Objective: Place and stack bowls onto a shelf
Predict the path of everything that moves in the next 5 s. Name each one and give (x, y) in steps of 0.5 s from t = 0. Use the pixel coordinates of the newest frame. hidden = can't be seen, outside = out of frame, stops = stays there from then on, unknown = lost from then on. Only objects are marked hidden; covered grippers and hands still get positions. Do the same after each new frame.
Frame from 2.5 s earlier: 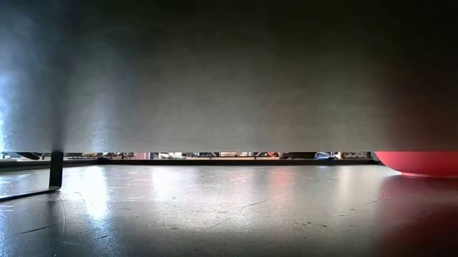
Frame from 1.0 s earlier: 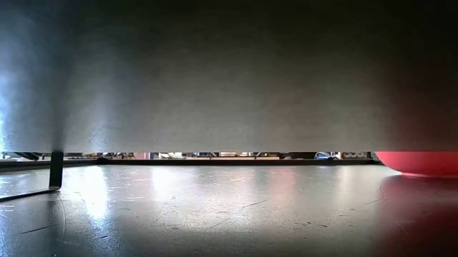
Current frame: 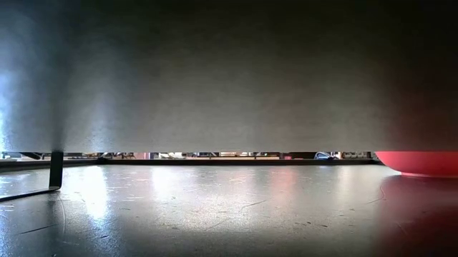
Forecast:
red bowl: (431, 151) (431, 151) (420, 150) (382, 145) hidden hidden hidden hidden hidden hidden hidden

